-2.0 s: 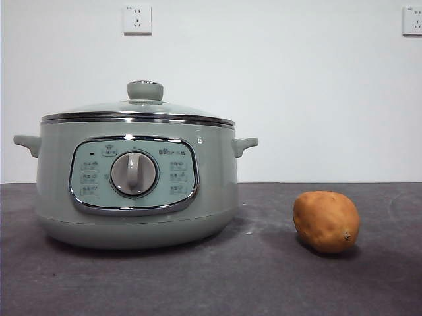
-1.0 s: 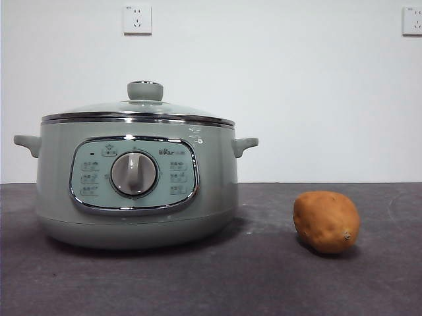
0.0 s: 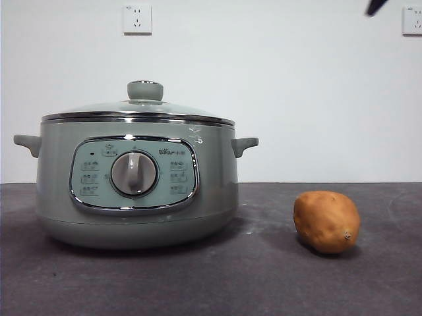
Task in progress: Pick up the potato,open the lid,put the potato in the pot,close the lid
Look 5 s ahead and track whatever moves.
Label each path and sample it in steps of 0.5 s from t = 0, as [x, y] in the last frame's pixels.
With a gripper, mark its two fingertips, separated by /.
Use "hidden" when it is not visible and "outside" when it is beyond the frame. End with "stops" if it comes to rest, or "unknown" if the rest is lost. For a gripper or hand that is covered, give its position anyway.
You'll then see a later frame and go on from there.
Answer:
orange-brown potato: [326, 222] [326, 222] [326, 222] [333, 210] [387, 94] [413, 78] [413, 78] [397, 74] [292, 66] [185, 77] hidden
glass pot lid with knob: [138, 109] [138, 109] [138, 109] [138, 109] [138, 109] [138, 109] [138, 109] [130, 92] [86, 0] hidden hidden
left gripper: outside outside outside outside [34, 1]/[76, 0] [119, 62]/[161, 48] [129, 88]/[162, 84] [130, 92]/[161, 90] outside outside outside
right gripper: [287, 0]/[369, 15] [288, 138]/[366, 145] [288, 213]/[351, 211] [304, 203]/[352, 196] [355, 86]/[412, 69] [386, 68]/[421, 56] [386, 69]/[421, 56] [369, 64]/[411, 55] [264, 51]/[324, 63] [160, 79]/[204, 93] [141, 148]/[183, 154]

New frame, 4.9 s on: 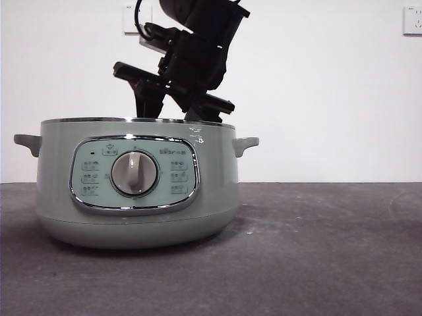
glass pot lid with knob: hidden hidden [43, 3] [104, 57] [133, 98] [138, 109] stops
left gripper: outside outside outside [115, 39]/[146, 45] [127, 78]/[158, 79] [130, 93]/[162, 92] [111, 54]/[146, 46] outside outside outside outside
right gripper: [145, 146]/[184, 152] [124, 155]/[181, 162] [159, 44]/[220, 62] outside outside outside outside outside [345, 13]/[351, 18] [347, 15]/[353, 21] [347, 15]/[354, 22]

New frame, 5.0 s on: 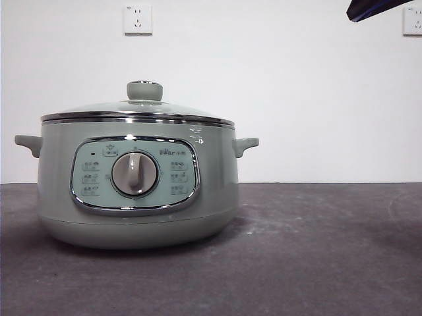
right gripper: [347, 15]/[354, 22] [347, 15]/[354, 22] [347, 15]/[354, 22] [349, 14]/[356, 21] [369, 5]/[376, 11] outside outside outside outside outside outside

